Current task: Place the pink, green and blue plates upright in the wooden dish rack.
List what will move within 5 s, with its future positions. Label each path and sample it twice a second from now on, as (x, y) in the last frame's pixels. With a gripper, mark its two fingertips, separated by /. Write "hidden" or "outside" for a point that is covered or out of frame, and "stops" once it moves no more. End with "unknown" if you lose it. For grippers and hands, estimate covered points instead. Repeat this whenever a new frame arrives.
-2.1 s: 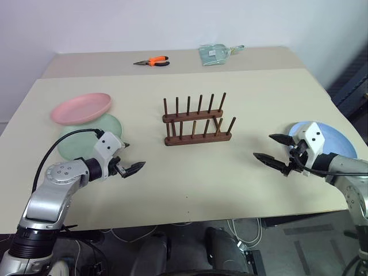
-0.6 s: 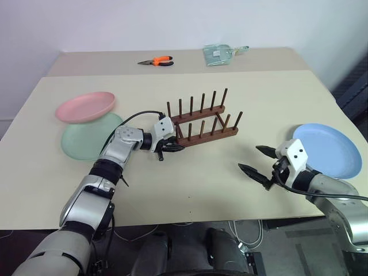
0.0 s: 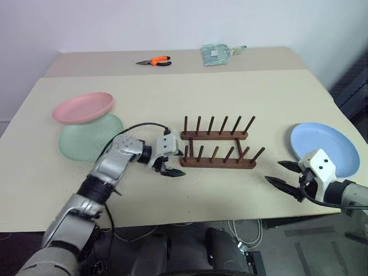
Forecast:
wooden dish rack: (219, 145) (222, 144) (219, 130) (214, 120) stops
pink plate: (83, 108) (83, 108) (83, 108) (83, 108) (84, 107) (86, 105) (90, 101) (93, 97) (100, 95) (111, 91) (162, 72)
left gripper: (183, 154)/(186, 174) (186, 173)/(189, 181) (194, 152)/(199, 159) (166, 138)/(180, 150) (121, 124)/(131, 135) (81, 113)/(83, 123) (75, 107)/(76, 112) (70, 99)/(71, 104) (78, 101)/(78, 106) (93, 102)/(94, 106) (143, 86)/(145, 89)
right gripper: (278, 162)/(265, 177) (251, 170)/(249, 173) (241, 149)/(238, 152) (240, 134)/(231, 146) (235, 133)/(224, 151) (229, 134)/(217, 155) (231, 126)/(218, 149) (233, 115)/(219, 139) (232, 120)/(217, 142) (232, 119)/(217, 141) (226, 88)/(211, 117)

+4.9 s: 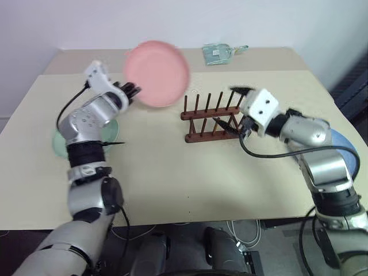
pink plate: (156, 74) (199, 59) (217, 65) (237, 71) (251, 76) (250, 98) stops
green plate: (85, 136) (82, 137) (82, 137) (82, 137) (82, 137) (82, 137) (86, 136) (92, 127) (170, 84) (186, 78) (221, 52)
left gripper: (139, 87)/(141, 90) (171, 75)/(173, 78) (172, 92)/(177, 100) (169, 113)/(179, 127) (167, 131)/(181, 150) (140, 120)/(159, 129) (65, 133)/(64, 142) (72, 137)/(72, 141) (139, 78)/(141, 83) (116, 30)/(121, 30) (137, 95)/(153, 104)
right gripper: (229, 89)/(212, 118) (204, 86)/(202, 108) (219, 88)/(220, 94) (237, 87)/(240, 88) (251, 84)/(256, 83) (273, 59)/(294, 51) (214, 97)/(233, 61) (196, 117)/(211, 84) (182, 94)/(182, 111) (184, 96)/(183, 105) (220, 59)/(223, 59)

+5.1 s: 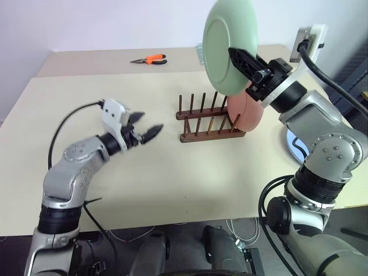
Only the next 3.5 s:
green plate: (230, 45) (228, 77) (225, 93) (223, 99) stops
blue plate: (324, 149) (324, 149) (324, 149) (325, 149) (329, 135) (283, 72) (205, 31) (192, 81)
left gripper: (145, 113)/(163, 125) (166, 135)/(180, 152) (173, 138)/(187, 156) (184, 141)/(197, 161) (191, 143)/(203, 164) (180, 140)/(193, 161) (165, 136)/(179, 154) (159, 136)/(173, 154)
right gripper: (228, 49)/(233, 48) (225, 71)/(230, 70) (271, 76)/(285, 74) (310, 106)/(320, 107) (305, 138)/(296, 144) (274, 70)/(274, 73) (208, 18)/(212, 17) (189, 62)/(193, 60)

